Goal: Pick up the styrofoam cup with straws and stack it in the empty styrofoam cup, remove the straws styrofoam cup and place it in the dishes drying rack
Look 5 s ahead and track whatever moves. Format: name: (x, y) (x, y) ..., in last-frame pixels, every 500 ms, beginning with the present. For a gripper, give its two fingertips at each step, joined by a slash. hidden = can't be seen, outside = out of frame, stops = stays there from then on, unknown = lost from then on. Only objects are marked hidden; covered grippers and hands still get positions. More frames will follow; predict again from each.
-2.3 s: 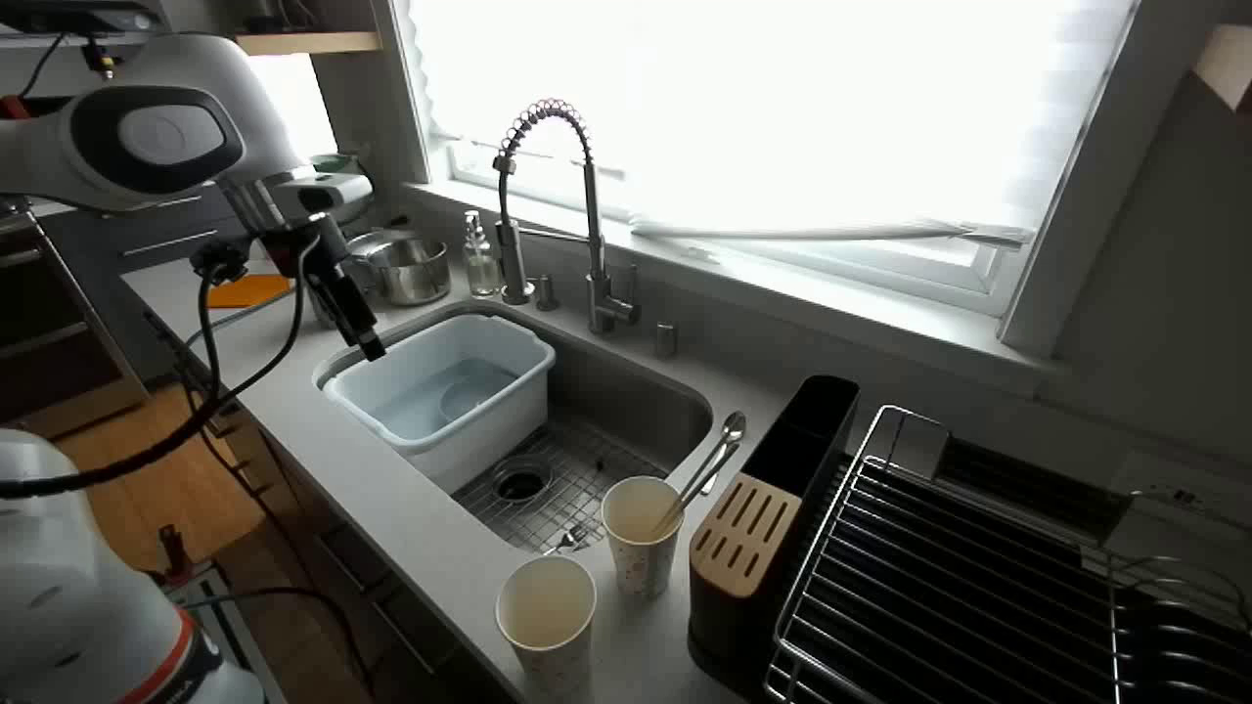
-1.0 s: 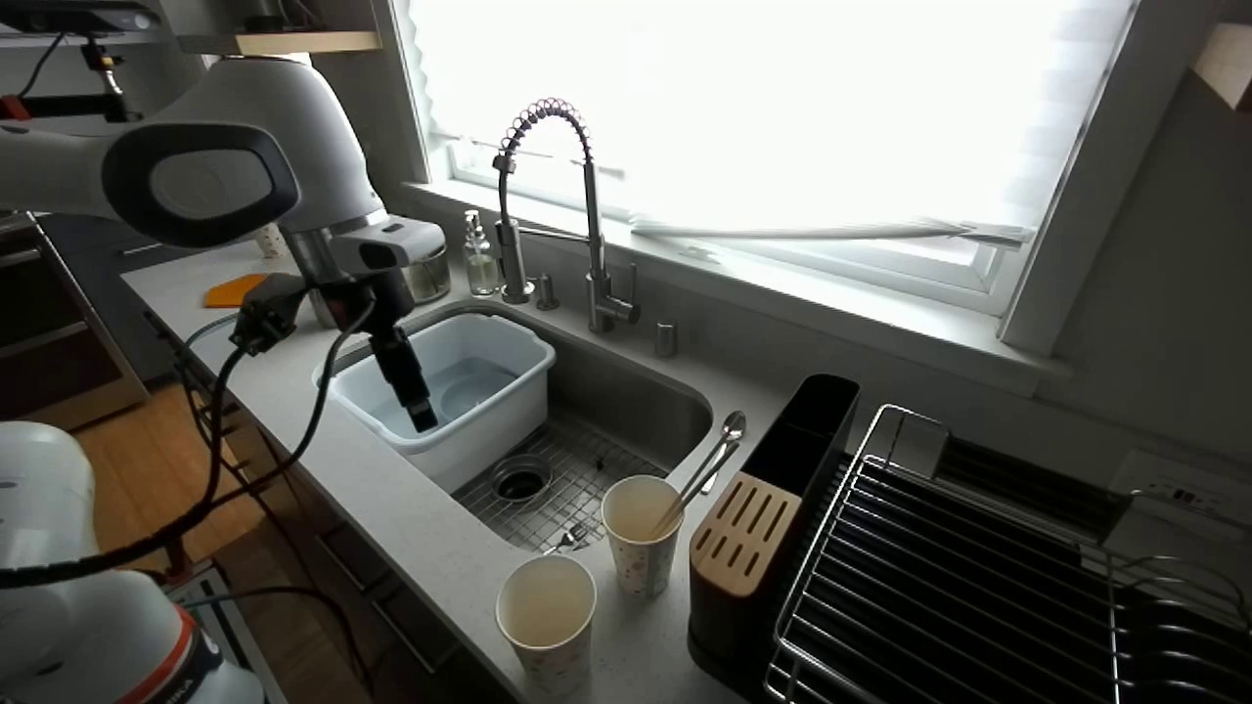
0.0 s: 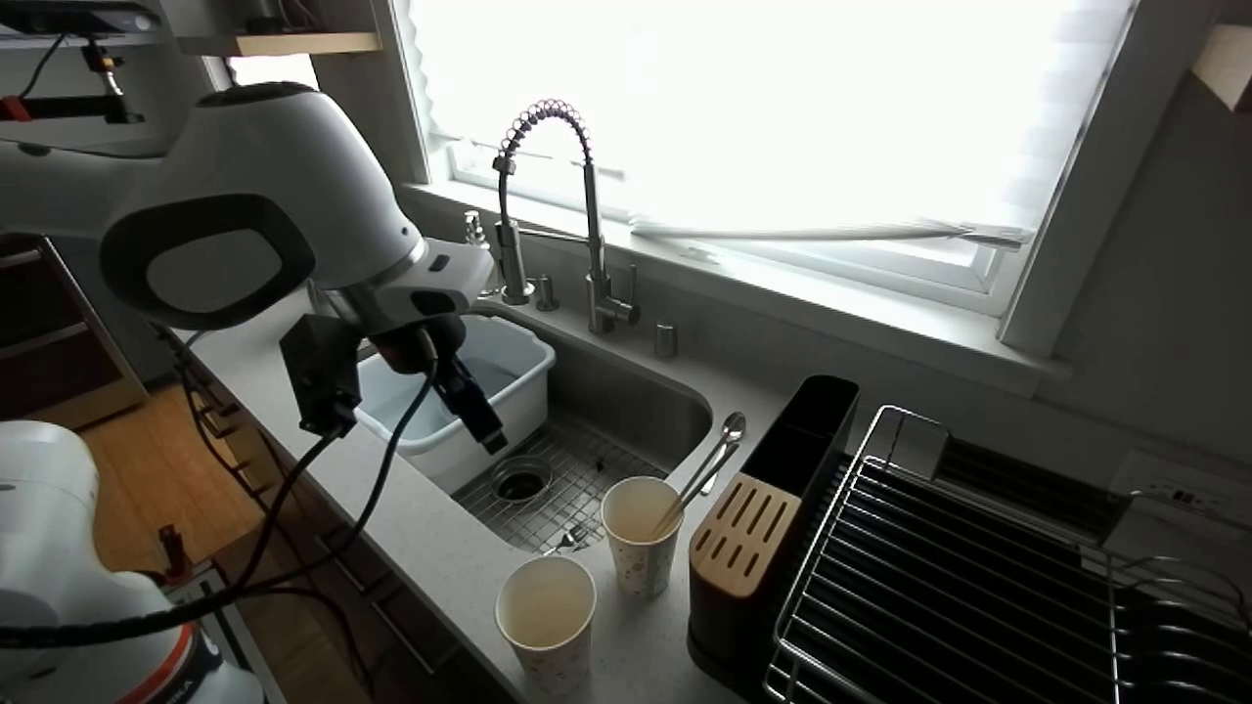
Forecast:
thin brown straw: (687, 499) (687, 499) (687, 499) (687, 499) (687, 499) (687, 499) (687, 499) (687, 499) (690, 499) (694, 499) (691, 470)
gripper: (501, 447)/(469, 407) (507, 463)/(471, 423) (522, 497)/(484, 453) (559, 502)/(522, 455) (596, 510)/(557, 462) (621, 517)/(579, 471) (627, 510)/(583, 466) (630, 507)/(599, 477) (627, 509)/(618, 501) (632, 502)/(630, 500) (633, 476)/(631, 474)

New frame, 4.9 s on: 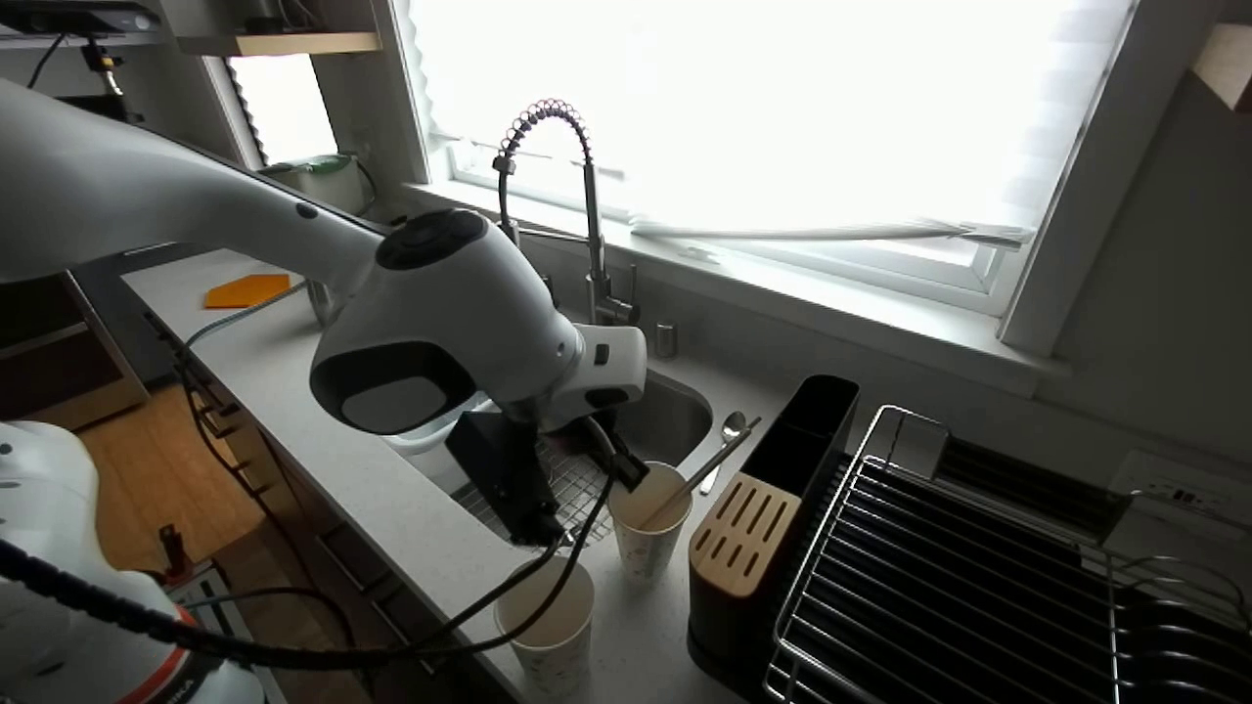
patterned white disposable cup: (648, 518) (643, 487) (610, 452) (544, 473) (498, 528) (495, 552) (516, 547) (533, 544) (540, 549) (543, 562) (551, 573)
thin brown straw: (691, 483) (689, 435) (661, 381) (608, 390) (574, 447) (569, 487) (584, 484) (597, 486) (602, 498) (606, 517) (612, 532)
thin brown straw: (685, 487) (683, 441) (655, 389) (602, 397) (568, 453) (563, 492) (578, 490) (591, 492) (596, 504) (600, 523) (606, 538)
gripper: (632, 485)/(630, 484) (628, 455)/(626, 454) (594, 417)/(592, 416) (534, 427)/(532, 425) (497, 484)/(497, 482) (500, 503)/(499, 500) (518, 499)/(517, 496) (537, 497)/(536, 494) (539, 500)/(538, 497) (540, 517)/(539, 514) (547, 532)/(546, 529)

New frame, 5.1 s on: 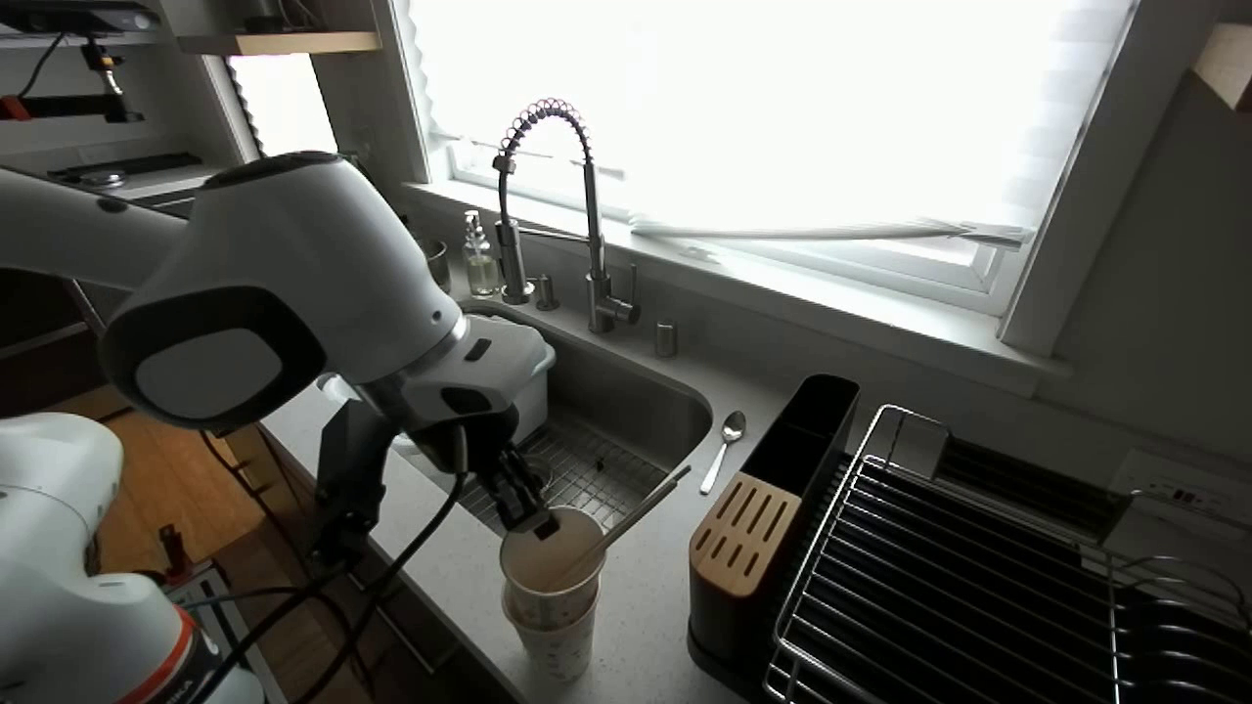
patterned white disposable cup: (552, 575) (581, 562) (599, 546) (606, 537) (606, 551) stops
patterned white disposable cup: (554, 614) (582, 595) (601, 575) (608, 561) stops
thin brown straw: (612, 534) (635, 515) (646, 499) (654, 489) (655, 510) (655, 510) (655, 510) (655, 510) (655, 510) (652, 503) (649, 496)
thin brown straw: (606, 540) (629, 521) (640, 505) (648, 494) (650, 514) (650, 514) (650, 514) (650, 514) (650, 514) (646, 508) (642, 503)
gripper: (550, 532)/(549, 530) (577, 521)/(576, 519) (589, 508)/(588, 506) (595, 500)/(593, 498) (606, 508)/(585, 484) (613, 498)/(582, 456) (620, 507)/(604, 457) (649, 515)/(634, 459) (675, 517)/(659, 465) (689, 504)/(682, 485) (687, 488)/(686, 485)

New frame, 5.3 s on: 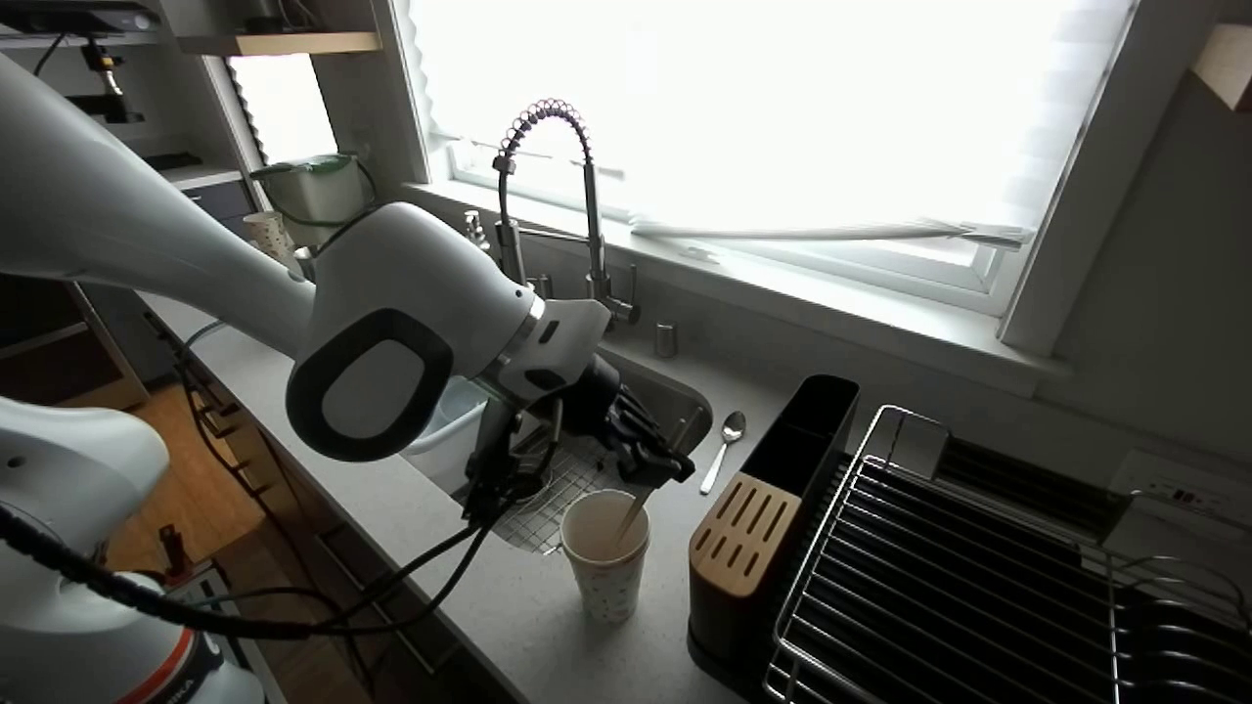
thin brown straw: (648, 491) (634, 459) (621, 426) (622, 389) (653, 341) (735, 226) (800, 269) (803, 308) (810, 347) (820, 387) (834, 429)
thin brown straw: (640, 499) (626, 469) (612, 440) (613, 405) (643, 359) (725, 247) (791, 286) (795, 321) (800, 359) (786, 408) (759, 466)
gripper: (687, 476)/(686, 474) (683, 443)/(682, 441) (666, 412)/(665, 410) (660, 389)/(659, 387) (687, 347)/(686, 345) (787, 185)/(785, 182) (851, 242)/(849, 239) (848, 280)/(846, 277) (856, 324)/(855, 321) (855, 354)/(853, 351) (860, 372)/(844, 341)

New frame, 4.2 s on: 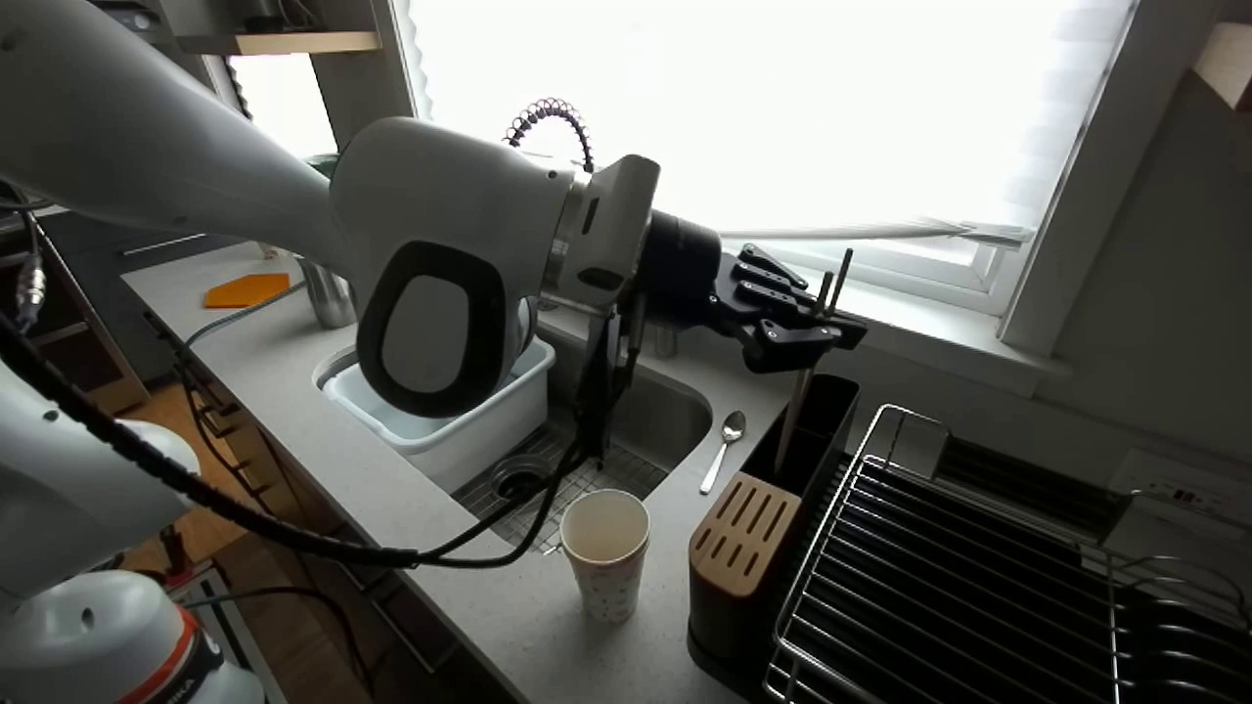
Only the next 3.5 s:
thin brown straw: (812, 362) (825, 404) (835, 433) stops
thin brown straw: (802, 374) (775, 431) (755, 473) stops
gripper: (857, 342)/(855, 339) (855, 363)/(851, 355) (863, 368)/(839, 323) (870, 346)/(835, 287) (843, 333)/(810, 280) (767, 334)/(750, 277) (674, 324)/(675, 269) (632, 300)/(645, 254)

